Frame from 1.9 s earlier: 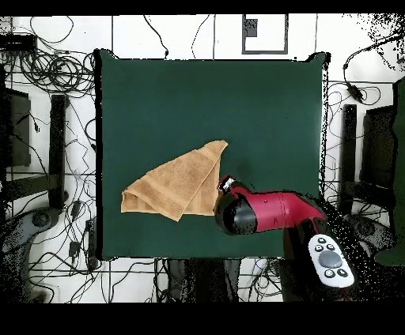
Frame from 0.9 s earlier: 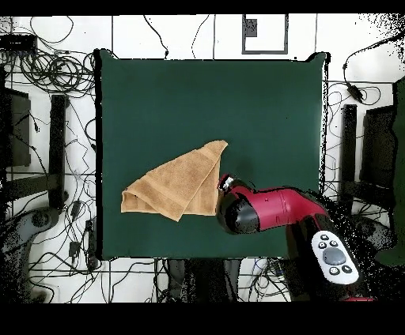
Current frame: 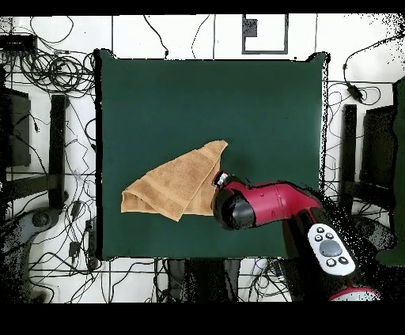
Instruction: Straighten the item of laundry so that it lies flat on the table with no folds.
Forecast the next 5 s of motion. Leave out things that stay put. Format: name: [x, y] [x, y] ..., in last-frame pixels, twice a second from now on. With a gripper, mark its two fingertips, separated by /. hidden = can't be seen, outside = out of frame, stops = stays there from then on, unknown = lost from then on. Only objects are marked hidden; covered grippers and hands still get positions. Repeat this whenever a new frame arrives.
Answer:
gripper: [226, 172]/[237, 179] [225, 162]/[235, 168] [228, 152]/[237, 160] [224, 150]/[233, 157] [224, 148]/[233, 156] [231, 146]/[241, 154] [235, 143]/[245, 151] [230, 143]/[241, 150] [216, 142]/[227, 149] [212, 144]/[223, 151] [210, 150]/[221, 156]

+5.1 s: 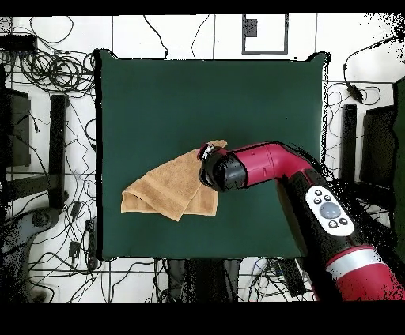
gripper: [210, 150]/[220, 156] [206, 158]/[217, 163] [204, 159]/[215, 165] [206, 161]/[216, 166] [207, 163]/[217, 168] [206, 163]/[217, 168] [209, 164]/[213, 166] [211, 165]/[211, 165] [211, 164]/[211, 164] [212, 163]/[212, 163] [215, 163]/[215, 163]

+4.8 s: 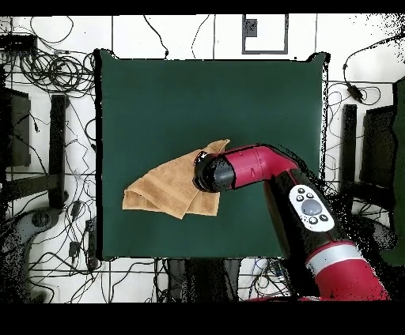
gripper: [213, 163]/[213, 163] [216, 163]/[216, 163] [216, 168]/[216, 168] [213, 174]/[213, 174] [208, 176]/[208, 176] [195, 173]/[195, 173] [189, 175]/[189, 175] [193, 182]/[193, 182] [192, 191]/[192, 191] [206, 178]/[206, 178] [216, 153]/[216, 153]

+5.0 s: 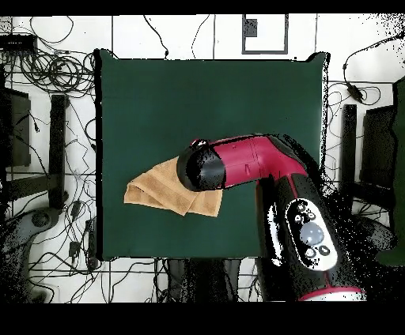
gripper: [216, 153]/[216, 153] [213, 170]/[213, 170] [202, 184]/[202, 184] [184, 195]/[184, 195] [184, 194]/[184, 194] [195, 196]/[195, 196] [222, 205]/[222, 205] [219, 203]/[219, 203] [204, 197]/[204, 197] [191, 194]/[191, 194] [188, 201]/[188, 201]

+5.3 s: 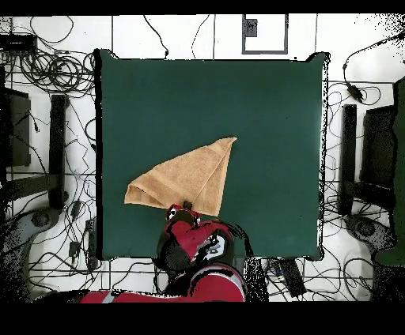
tan towel: [187, 180] [187, 180] [187, 180] [187, 180] [187, 180] [188, 181] [191, 182] [195, 185] [199, 187] [198, 187] [198, 190]
gripper: [189, 203]/[189, 203] [188, 202]/[193, 204] [188, 202]/[198, 206] [188, 202]/[198, 206] [192, 203]/[194, 204] [193, 203]/[193, 203] [196, 204]/[196, 204] [210, 206]/[210, 206] [212, 205]/[212, 205] [207, 204]/[207, 204] [207, 209]/[207, 209]

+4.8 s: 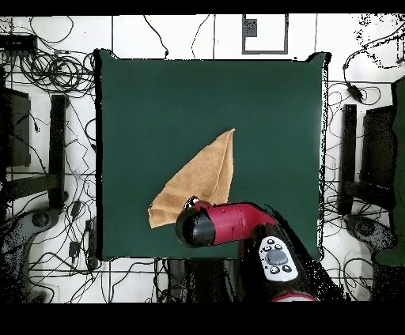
tan towel: [197, 188] [198, 193] [198, 193] [197, 195] [198, 197] [199, 198] [199, 198] [199, 198] [199, 197] [198, 197] [194, 195]
gripper: [207, 207]/[207, 207] [206, 212]/[206, 212] [204, 212]/[204, 212] [200, 213]/[200, 213] [201, 214]/[201, 214] [200, 215]/[200, 215] [199, 214]/[199, 214] [202, 205]/[202, 205] [202, 193]/[202, 193] [196, 184]/[196, 184] [178, 174]/[178, 174]

